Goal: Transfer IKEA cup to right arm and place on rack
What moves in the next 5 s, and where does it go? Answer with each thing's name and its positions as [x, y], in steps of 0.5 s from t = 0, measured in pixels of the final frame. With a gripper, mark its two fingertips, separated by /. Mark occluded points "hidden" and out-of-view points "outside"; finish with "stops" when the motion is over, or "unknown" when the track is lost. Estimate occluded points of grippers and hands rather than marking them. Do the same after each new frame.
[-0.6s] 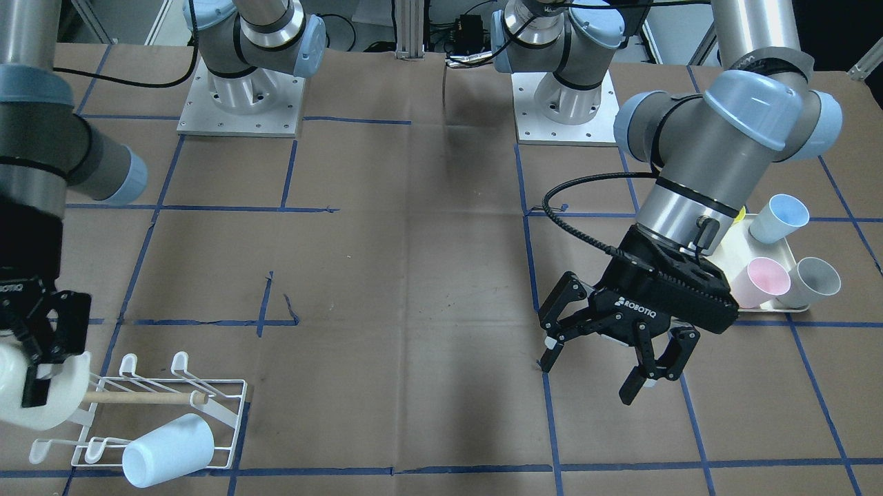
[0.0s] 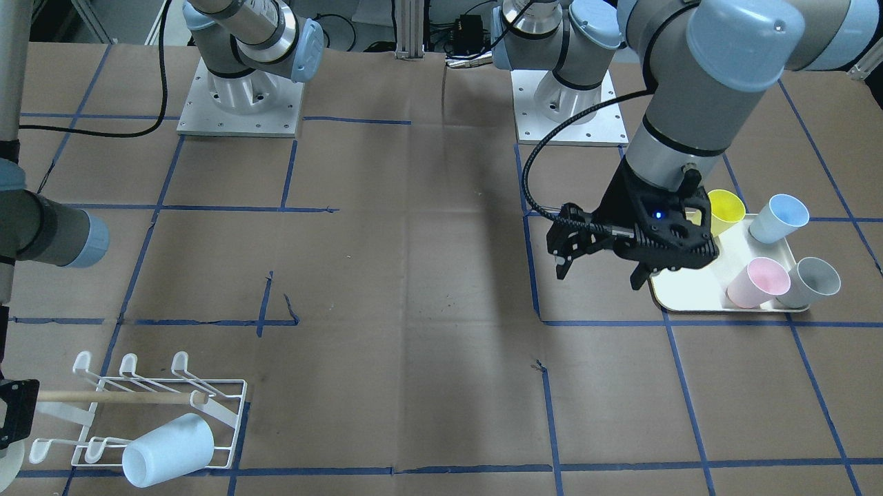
white cup: [0, 460] [10, 457] [21, 454] [35, 452] [54, 453] [60, 455] stops
robot's left gripper: [631, 272]/[564, 264] [630, 191]/[566, 186] [630, 181]/[565, 177] [631, 183]/[567, 180] [624, 185]/[559, 183] stops
robot's right gripper: outside outside [16, 480]/outside [29, 473]/outside [33, 466]/outside [30, 439]/outside [99, 373]/[15, 379] [202, 279]/[130, 287] [244, 218]/[176, 228] [278, 162]/[212, 174] [268, 144]/[202, 147]

